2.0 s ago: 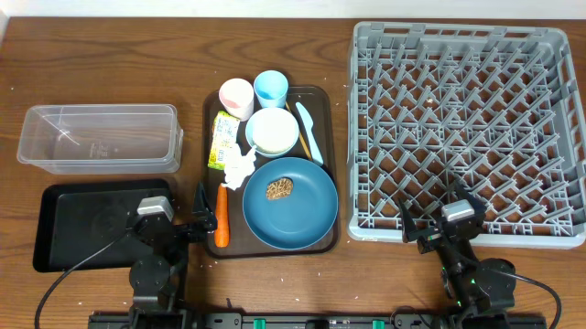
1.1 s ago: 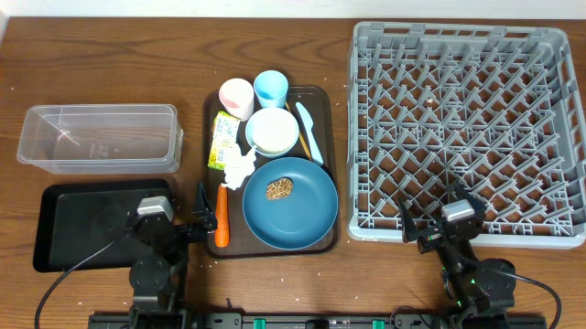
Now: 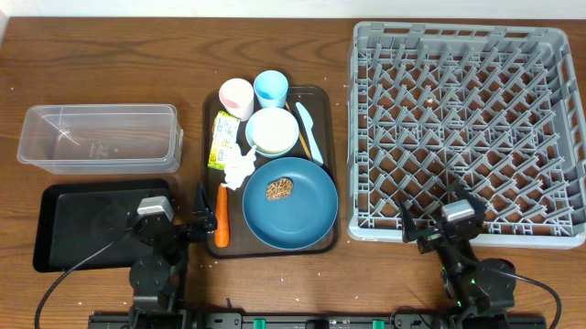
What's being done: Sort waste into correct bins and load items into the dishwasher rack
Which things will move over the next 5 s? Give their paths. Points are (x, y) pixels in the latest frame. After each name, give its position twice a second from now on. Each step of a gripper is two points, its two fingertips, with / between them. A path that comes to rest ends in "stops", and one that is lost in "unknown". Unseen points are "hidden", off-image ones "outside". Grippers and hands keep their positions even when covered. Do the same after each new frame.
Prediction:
robot's left gripper: (155, 191)/(200, 184) (155, 191)/(200, 184) (156, 191)/(202, 184) (160, 183)/(207, 181) (160, 143)/(211, 138) (191, 159)/(236, 149) (213, 141)/(259, 137) (205, 97)/(249, 90) (200, 98)/(227, 90) (214, 102)/(227, 98) (219, 100)/(223, 99)
robot's right gripper: (400, 198)/(448, 182) (400, 198)/(448, 182) (399, 199)/(447, 182) (400, 191)/(449, 172) (391, 129)/(437, 119) (384, 106)/(430, 97) (390, 110)/(436, 113) (363, 108)/(402, 105) (362, 116)/(399, 113) stops

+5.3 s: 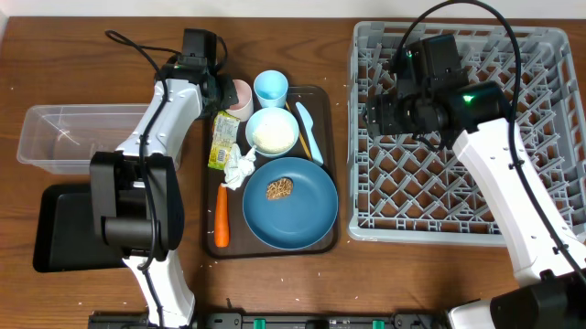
pink cup: (237, 100) (236, 85) (239, 69) (256, 72) (264, 76) (270, 78) (313, 71) (395, 76) (502, 139) (500, 163) (483, 171)
robot's left gripper: (220, 100)/(221, 99) (206, 81)/(207, 81) (209, 68)/(210, 68) (236, 73)/(236, 73) (240, 76)/(240, 75) (251, 79)/(251, 79) (248, 78)/(250, 74) (226, 71)/(231, 65) (224, 71)/(230, 64) (224, 71)/(230, 64) (216, 85)/(230, 72)
robot's right gripper: (363, 117)/(399, 114) (362, 116)/(399, 113) (343, 95)/(377, 85) (316, 103)/(323, 73) (286, 120)/(287, 76) (272, 113)/(274, 75) (282, 100)/(287, 73) (406, 102)/(429, 99) (495, 159)/(521, 172) (486, 167)/(510, 179) (472, 153)/(516, 175)

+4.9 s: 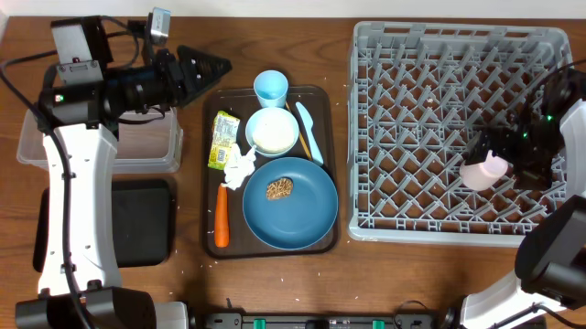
light blue cup: (271, 90) (271, 90) (271, 90) (263, 93) (255, 88) (240, 60) (250, 70) (273, 77) stops
robot's left gripper: (219, 77)/(229, 66) (225, 98)/(254, 96) (232, 78)/(258, 78) (246, 91)/(258, 91) (240, 84)/(241, 84) (233, 61)/(233, 61) (251, 72)/(251, 72) (275, 82)/(275, 82) stops
robot's right gripper: (469, 161)/(512, 183) (438, 87)/(483, 94) (403, 96)/(441, 97) (403, 100)/(441, 102) (403, 99)/(441, 101) (350, 99)/(378, 78) (288, 122)/(294, 73) (284, 109)/(292, 54) (285, 100)/(291, 61) (283, 106)/(288, 63) (284, 101)/(287, 66)

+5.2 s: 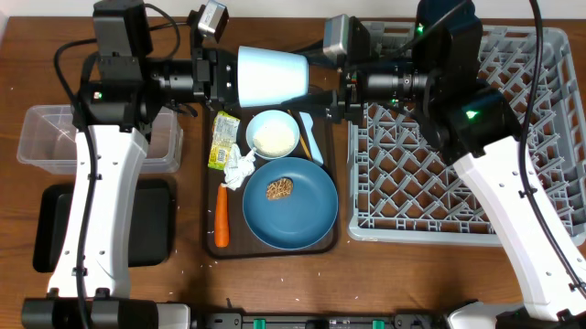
light blue cup: (272, 77) (303, 58) (385, 68) (454, 110) (509, 139) (550, 160) (542, 167) (536, 172) (536, 172) hidden hidden
robot's left gripper: (275, 81)/(274, 76) (273, 69)/(274, 62) (265, 60)/(266, 55) (245, 86)/(258, 77) (225, 108)/(248, 104) (221, 108)/(245, 104) (220, 108)/(245, 104) (207, 131)/(232, 127) (214, 155)/(237, 151) (225, 181)/(249, 180) (226, 207)/(244, 206)
robot's right gripper: (284, 101)/(287, 67) (303, 88)/(314, 59) (390, 86)/(412, 72) (453, 130)/(481, 132) (513, 151)/(541, 162) (544, 161)/(569, 176) (529, 147)/(569, 174) (491, 82)/(528, 98) (392, 90)/(437, 87) (380, 92)/(418, 87) (379, 92)/(419, 86)

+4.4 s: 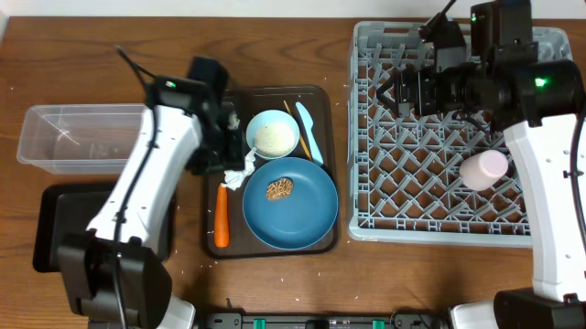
dark blue plate: (290, 203) (290, 203) (285, 204) (283, 207) (276, 208) (274, 200) (272, 192) (270, 197) (268, 206) (268, 206) (274, 208)
brown food scrap: (279, 189) (279, 189) (273, 190) (269, 193) (265, 194) (280, 196) (295, 198) (297, 205) (297, 213) (297, 213) (302, 216)
robot's left gripper: (219, 173)/(243, 171) (226, 203)/(245, 201) (236, 210)/(243, 210) (239, 213)/(240, 213) (230, 210)/(231, 210) (231, 202)/(233, 202) (222, 194)/(224, 194) (217, 207)/(227, 207) (233, 185)/(258, 185) (293, 207)/(311, 213) (307, 222)/(316, 225)

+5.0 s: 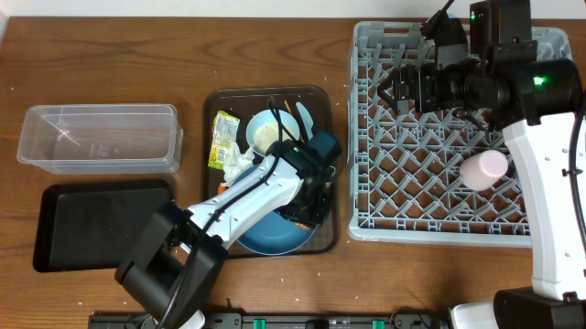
dark blue plate: (274, 208) (274, 208) (272, 208) (265, 201) (257, 192) (257, 192) (255, 193) (234, 180) (194, 181) (126, 183) (94, 177)
brown food scrap: (302, 216) (302, 216) hidden hidden hidden hidden (284, 198) hidden hidden hidden hidden
yellow-green wrapper: (223, 141) (223, 141) (223, 141) (221, 138) (219, 135) (220, 131) stops
crumpled white napkin: (238, 164) (238, 164) (238, 164) (235, 157) (231, 150) (230, 149) (230, 148) hidden (230, 148) stops
robot's left gripper: (307, 222)/(316, 225) (308, 220)/(317, 223) (316, 234)/(327, 240) (314, 227)/(326, 233) (301, 208)/(303, 209) (300, 204)/(307, 206) (298, 209)/(300, 209) (279, 173)/(280, 173) (246, 177)/(247, 177) (164, 164)/(165, 163) (124, 146)/(125, 145)

